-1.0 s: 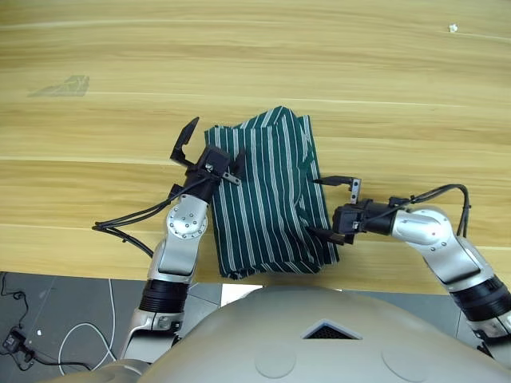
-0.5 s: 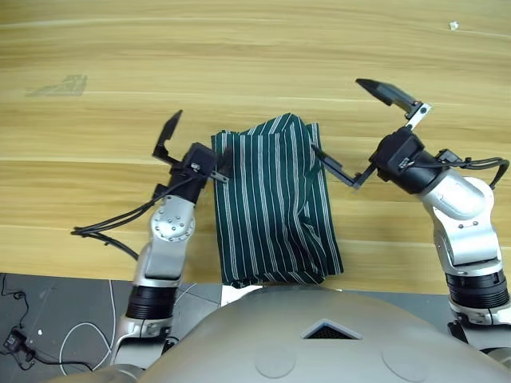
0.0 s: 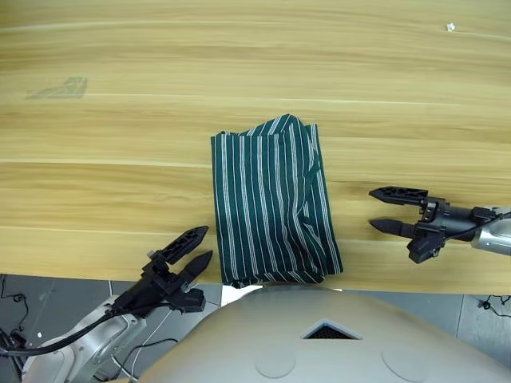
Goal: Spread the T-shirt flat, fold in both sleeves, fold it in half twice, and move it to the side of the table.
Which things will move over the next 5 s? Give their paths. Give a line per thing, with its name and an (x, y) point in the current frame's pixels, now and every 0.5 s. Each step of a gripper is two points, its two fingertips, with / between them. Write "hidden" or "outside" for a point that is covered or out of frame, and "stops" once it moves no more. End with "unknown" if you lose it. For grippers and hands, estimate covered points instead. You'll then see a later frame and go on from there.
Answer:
left gripper: (208, 227)/(212, 251) (251, 261)/(240, 289) (255, 262)/(244, 287) (253, 274)/(247, 287) (251, 283)/(249, 287) stops
right gripper: (369, 193)/(369, 222) (351, 232)/(355, 257) (333, 242)/(340, 271) (330, 240)/(341, 271) (329, 238)/(341, 269) (332, 237)/(340, 260) (335, 235)/(339, 251) (339, 232)/(345, 257) (338, 233)/(345, 260) (329, 238)/(339, 259) (329, 242)/(335, 255)

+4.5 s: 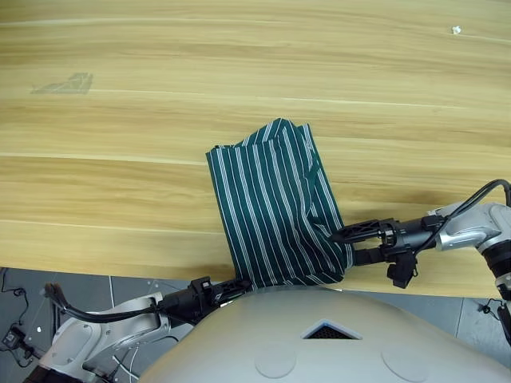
green striped T-shirt: (278, 206) (277, 205) (277, 204) (276, 202) (275, 187) (274, 182) (274, 170) (273, 157) (267, 151) (263, 149) (270, 129)
left gripper: (252, 282)/(250, 286) (252, 282)/(250, 286) (252, 282)/(250, 286) (250, 280)/(249, 285) (235, 228)/(236, 233) (231, 232)/(233, 236) (222, 199)/(223, 202) (214, 160)/(215, 163) (201, 128)/(208, 137) (127, 68)/(160, 80) (79, 20)/(136, 26)
right gripper: (329, 238)/(339, 259) (329, 242)/(335, 255) (329, 246)/(331, 251) (326, 239)/(327, 243) (328, 241)/(329, 245) (335, 214)/(336, 218) (329, 167)/(329, 172) (316, 128)/(316, 133) (308, 102)/(305, 116) (284, 90)/(279, 124) (245, 85)/(250, 124)

